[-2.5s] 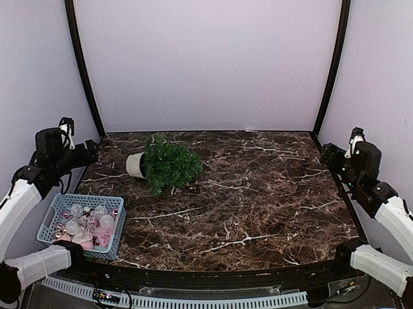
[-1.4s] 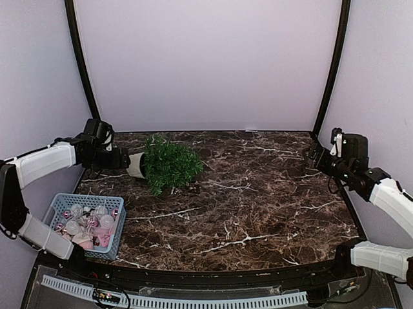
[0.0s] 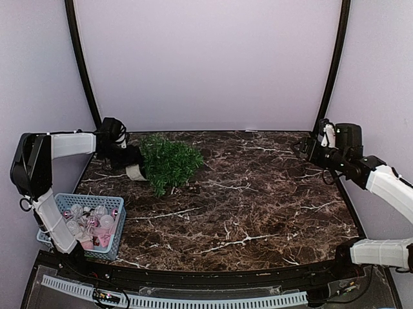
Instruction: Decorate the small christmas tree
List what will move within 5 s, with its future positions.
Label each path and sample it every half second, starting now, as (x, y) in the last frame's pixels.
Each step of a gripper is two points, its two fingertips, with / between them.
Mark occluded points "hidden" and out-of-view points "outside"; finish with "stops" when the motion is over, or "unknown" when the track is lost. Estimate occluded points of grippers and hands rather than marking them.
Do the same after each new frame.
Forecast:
small potted christmas tree: (166, 164) (172, 161) (177, 157) (180, 159) (217, 165) (215, 164) stops
left gripper: (142, 153)/(141, 165) (145, 154)/(144, 165) (148, 154)/(147, 166) (150, 158)/(149, 168) (152, 166)/(152, 168) (141, 170)/(141, 173) (124, 177)/(123, 180) (109, 186)/(108, 191) (106, 194)/(103, 200) (105, 200)/(101, 207) (112, 198)/(109, 203)
right gripper: (294, 144)/(294, 148) (247, 143)/(248, 147) (206, 142)/(207, 147) (207, 140)/(208, 145) (220, 136)/(221, 143) (221, 135)/(222, 142) (220, 133)/(220, 139) (227, 131)/(227, 135) (240, 131)/(240, 135) (250, 131)/(250, 134) (247, 134)/(248, 137)

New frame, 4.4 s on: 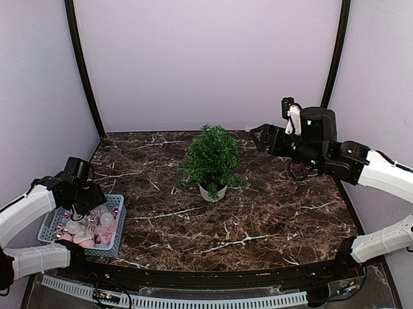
white ball string lights: (90, 218) (91, 218) (91, 218) (91, 218) (91, 213) (90, 185) (98, 152) (105, 124) (110, 110) (117, 126) (117, 126)
left gripper: (103, 200)/(99, 207) (112, 200)/(108, 205) (115, 193)/(112, 198) (110, 200)/(107, 204) (103, 194)/(102, 196) (88, 147)/(88, 149) (88, 97)/(88, 99) (98, 62)/(98, 64) (103, 45)/(103, 48) (115, 58)/(115, 60) (113, 60)/(113, 63)
right gripper: (250, 131)/(250, 134) (248, 133)/(248, 136) (243, 138)/(244, 141) (243, 135)/(243, 138) (244, 134)/(245, 137) (246, 131)/(246, 134) (234, 131)/(232, 135) (203, 127)/(187, 139) (147, 147)/(137, 156) (118, 149)/(111, 156) (115, 149)/(108, 156)

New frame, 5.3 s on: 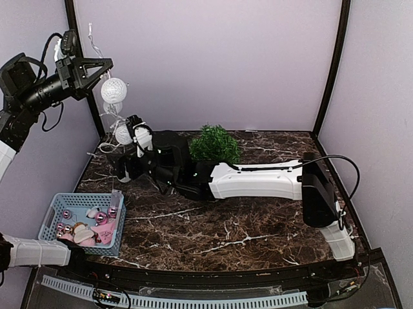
white ball string lights: (116, 126) (116, 132) (125, 119) (139, 113) (177, 186) (233, 183) (245, 174) (257, 165) (266, 164) stops
left gripper: (112, 62)/(112, 64) (114, 66)/(114, 69) (110, 80)/(110, 85) (107, 99)/(107, 106) (124, 139)/(124, 142) (126, 153)/(127, 156) (178, 171)/(183, 181) (230, 189)/(239, 206) (259, 190)/(270, 204) (265, 187)/(272, 193) (269, 185)/(272, 188)
right gripper: (114, 149)/(106, 156) (103, 147)/(100, 151) (112, 119)/(111, 123) (131, 92)/(130, 96) (180, 119)/(179, 123) (236, 118)/(235, 121) (258, 112)/(256, 115) (279, 105)/(278, 109) (284, 105)/(281, 108) (282, 106)/(280, 109) (281, 106)/(278, 110)

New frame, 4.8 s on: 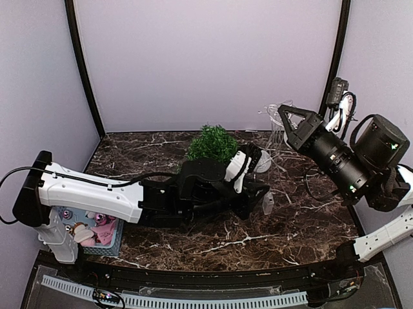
white ball string lights: (267, 164) (268, 164) (291, 165) (308, 186) (277, 217) (269, 226) (257, 227) stops
left gripper: (266, 185)/(270, 189) (274, 185)/(276, 188) (281, 192)/(281, 194) (278, 196)/(278, 198) (240, 217)/(238, 221) (222, 218)/(221, 221) (212, 209)/(211, 213) (207, 210)/(206, 214) (211, 218)/(210, 221) (216, 216)/(213, 223) (220, 208)/(218, 223)
right gripper: (281, 106)/(278, 109) (281, 107)/(279, 110) (315, 109)/(313, 112) (325, 132)/(323, 136) (281, 186)/(280, 190) (253, 200)/(252, 204) (254, 209)/(250, 218) (251, 213)/(250, 218) (223, 207)/(224, 213) (219, 211)/(219, 216) (227, 193)/(228, 197)

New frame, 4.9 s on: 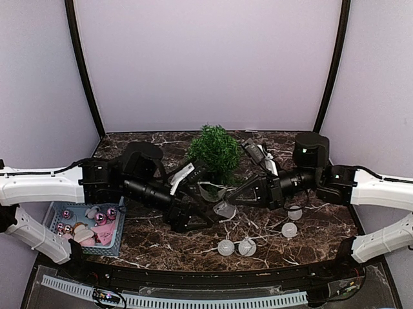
white ball string lights: (254, 229) (254, 228) (255, 227) (256, 227) (254, 230) (252, 236) (253, 239) stops
left gripper: (218, 211)/(213, 225) (224, 199)/(231, 216) (230, 200)/(237, 211) (232, 204)/(234, 208) (227, 209)/(228, 212) (217, 231)/(217, 234) (215, 246)/(214, 249) (212, 256)/(210, 259) (212, 257)/(210, 259) (212, 257)/(210, 260) (210, 248)/(208, 251)
right gripper: (226, 197)/(227, 201) (229, 183)/(230, 187) (231, 176)/(231, 180) (234, 170)/(234, 174) (240, 171)/(240, 175) (244, 189)/(245, 192) (225, 222)/(226, 226) (223, 223)/(225, 226) (219, 230)/(221, 235) (216, 238)/(218, 243) (222, 232)/(224, 236)

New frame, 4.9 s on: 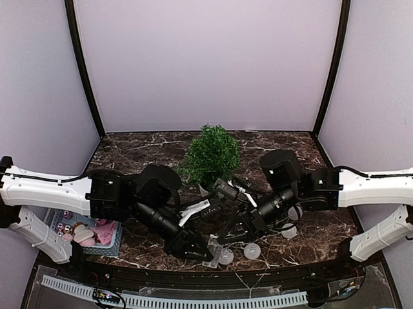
white ball string lights: (254, 241) (257, 237) (260, 234) (260, 232) stops
left gripper: (213, 257)/(211, 260) (202, 222)/(201, 225) (191, 188)/(191, 191) (191, 174)/(191, 177) (195, 173)/(195, 176) (197, 176)/(197, 179) (197, 177)/(197, 180) (197, 177)/(197, 180) (196, 176)/(196, 179) (193, 176)/(193, 179) (190, 177)/(190, 180)
right gripper: (217, 239)/(219, 243) (237, 213)/(239, 217) (258, 188)/(259, 191) (253, 172)/(253, 175) (239, 168)/(240, 171) (233, 168)/(233, 171) (229, 170)/(229, 173) (224, 174)/(224, 177) (220, 177)/(220, 180) (222, 170)/(222, 177) (227, 166)/(227, 174)

